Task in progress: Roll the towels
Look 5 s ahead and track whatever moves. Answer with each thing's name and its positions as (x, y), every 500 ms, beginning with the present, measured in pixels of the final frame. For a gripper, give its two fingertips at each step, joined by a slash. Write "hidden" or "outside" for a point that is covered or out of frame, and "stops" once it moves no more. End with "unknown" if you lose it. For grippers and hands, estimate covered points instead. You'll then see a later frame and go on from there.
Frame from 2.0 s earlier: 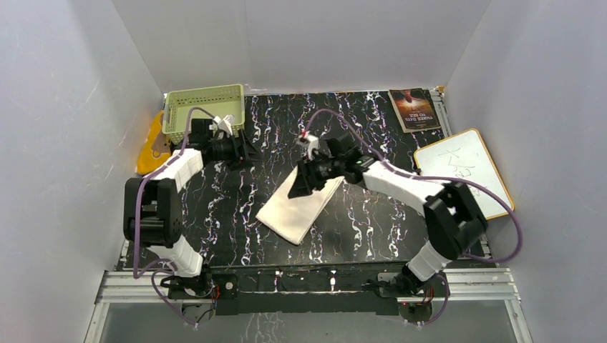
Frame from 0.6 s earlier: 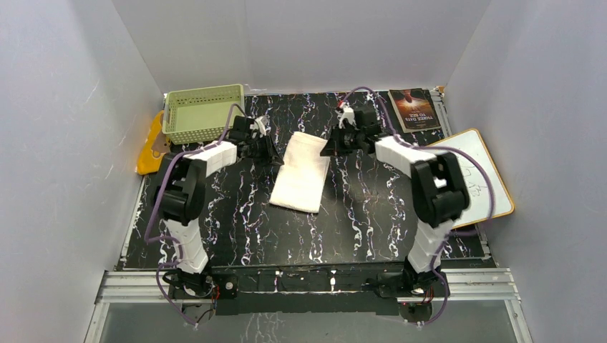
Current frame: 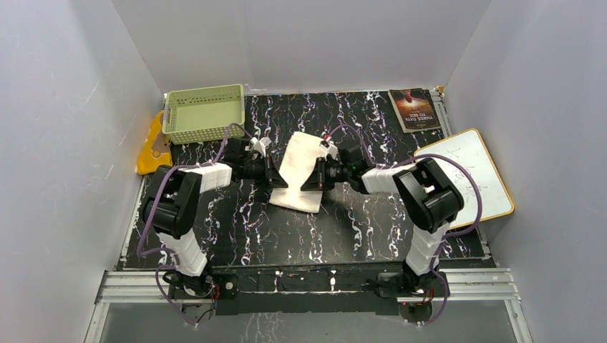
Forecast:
robot's left gripper: (288, 186)/(288, 185) (289, 188)/(290, 188) (287, 199)/(288, 199) (282, 204)/(283, 204) (275, 204)/(276, 203) (275, 204)/(275, 203) (275, 203)/(275, 203) (275, 203)/(275, 203) (272, 204)/(274, 202) (259, 186)/(267, 182) (260, 189)/(268, 184)
robot's right gripper: (300, 188)/(301, 188) (295, 196)/(296, 196) (304, 201)/(305, 201) (315, 201)/(315, 201) (317, 203)/(318, 203) (310, 198)/(322, 193) (299, 217)/(302, 199) (295, 214)/(295, 203) (293, 213)/(293, 211) (290, 209)/(290, 208) (281, 195)/(281, 194)

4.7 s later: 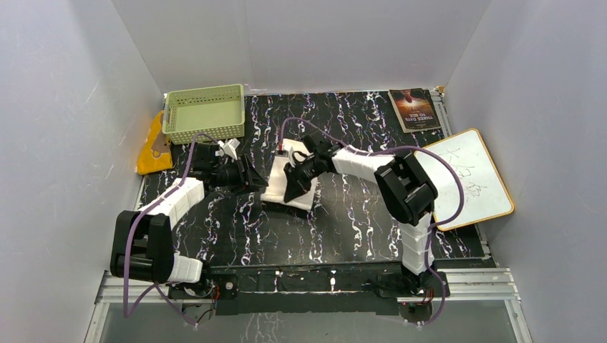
robot's left gripper: (259, 189)/(268, 184) (260, 189)/(268, 184) (264, 187)/(271, 182) (282, 190)/(286, 186) (277, 191)/(280, 188) stops
robot's right gripper: (283, 201)/(284, 200) (285, 197)/(286, 197) (288, 195)/(288, 195) (288, 195)/(289, 195) (285, 192)/(289, 193) (277, 181)/(278, 181) (283, 205)/(284, 204) (303, 210)/(303, 210) (291, 192)/(299, 186) (291, 215)/(295, 198) (289, 204)/(290, 192)

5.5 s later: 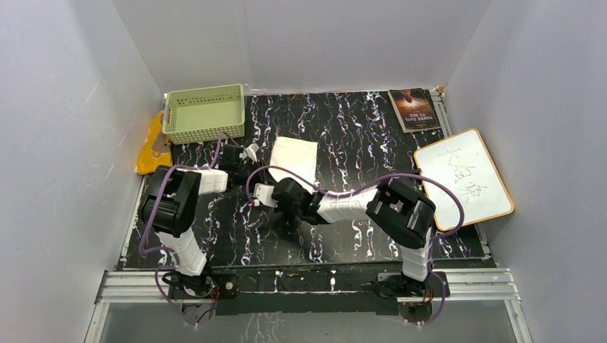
white towel: (291, 171) (286, 180) (284, 184) (284, 183) (284, 179) (284, 177) (282, 177) (281, 177) (276, 178) (268, 180) (265, 182)
robot's left gripper: (278, 189)/(280, 188) (247, 169)/(255, 164) (250, 178)/(258, 173) (256, 180)/(263, 174) (273, 185)/(278, 180) (270, 184)/(274, 180) (271, 183)/(274, 180) (269, 184)/(273, 180) (258, 187)/(262, 183) (236, 184)/(245, 178) (239, 192)/(248, 186)
robot's right gripper: (289, 197)/(289, 195) (284, 210)/(285, 208) (278, 207)/(279, 207) (281, 196)/(282, 197) (279, 192)/(280, 193) (278, 189)/(282, 192) (281, 176)/(294, 163) (277, 205)/(282, 187) (280, 209)/(283, 194) (275, 208)/(277, 196) (270, 209)/(270, 207)

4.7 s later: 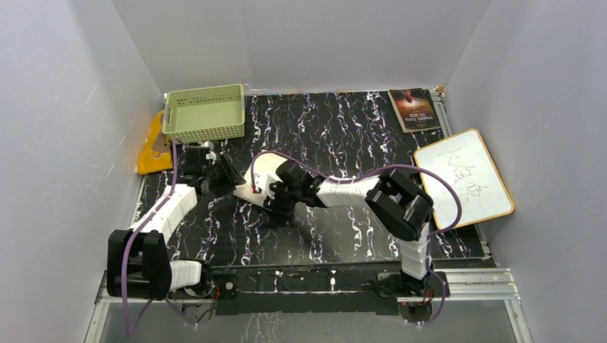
white towel: (266, 181) (265, 183) (263, 183) (262, 183) (265, 181) (267, 179) (264, 178) (266, 194) (278, 192) stops
robot's left gripper: (236, 187)/(245, 181) (242, 191)/(251, 184) (250, 189)/(258, 182) (251, 187)/(258, 180) (252, 185)/(259, 178) (253, 184)/(260, 177) (252, 184)/(259, 177) (220, 158)/(231, 147) (229, 175)/(239, 167) (256, 177)/(264, 170) (268, 176)/(274, 169)
robot's right gripper: (273, 211)/(275, 200) (269, 211)/(269, 209) (265, 213)/(266, 211) (267, 202)/(271, 185) (255, 218)/(256, 198) (259, 213)/(261, 193) (259, 204)/(261, 195) (265, 211)/(267, 207) (274, 200)/(276, 200) (281, 197)/(283, 200) (285, 197)/(287, 200)

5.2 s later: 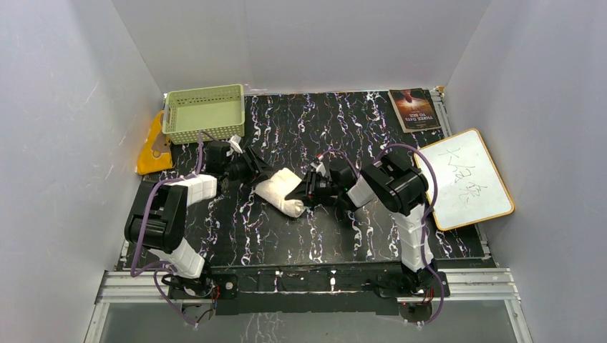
white towel: (282, 192) (290, 187) (291, 187) (293, 186) (295, 185) (297, 183) (295, 186) (292, 181) (290, 176) (288, 172) (287, 167)
robot's left gripper: (269, 177)/(276, 170) (272, 185)/(280, 179) (274, 184)/(282, 178) (276, 182)/(284, 177) (278, 180)/(286, 175) (267, 178)/(277, 174) (252, 180)/(263, 175) (259, 193)/(269, 185) (276, 186)/(285, 175) (286, 174)/(291, 164) (284, 159)/(287, 156)
robot's right gripper: (286, 197)/(287, 200) (288, 180)/(304, 178) (291, 193)/(299, 171) (297, 211)/(295, 190) (298, 193)/(299, 186) (300, 188)/(301, 184) (295, 191)/(297, 189) (293, 182)/(294, 183) (291, 177)/(293, 178) (291, 177)/(293, 178) (289, 169)/(296, 174)

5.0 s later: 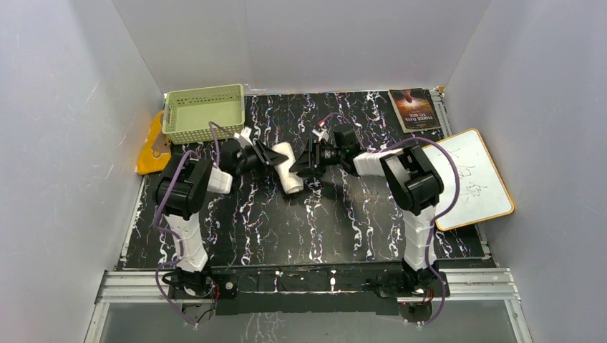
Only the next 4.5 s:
white towel: (287, 168) (255, 128) (224, 103) (233, 112) stops
robot's left gripper: (285, 160)/(287, 156) (252, 89)/(256, 88) (224, 97)/(226, 93) (236, 112)/(239, 106) (229, 114)/(241, 105) (205, 92)/(223, 85) (135, 135)/(159, 118) (154, 185)/(174, 166) (162, 173)/(172, 163) (165, 159)/(166, 159)
robot's right gripper: (289, 170)/(296, 175) (316, 153)/(326, 155) (315, 172)/(326, 173) (313, 179)/(325, 180) (311, 181)/(323, 181) (307, 187)/(320, 185) (305, 189)/(318, 186) (310, 202)/(321, 198) stops

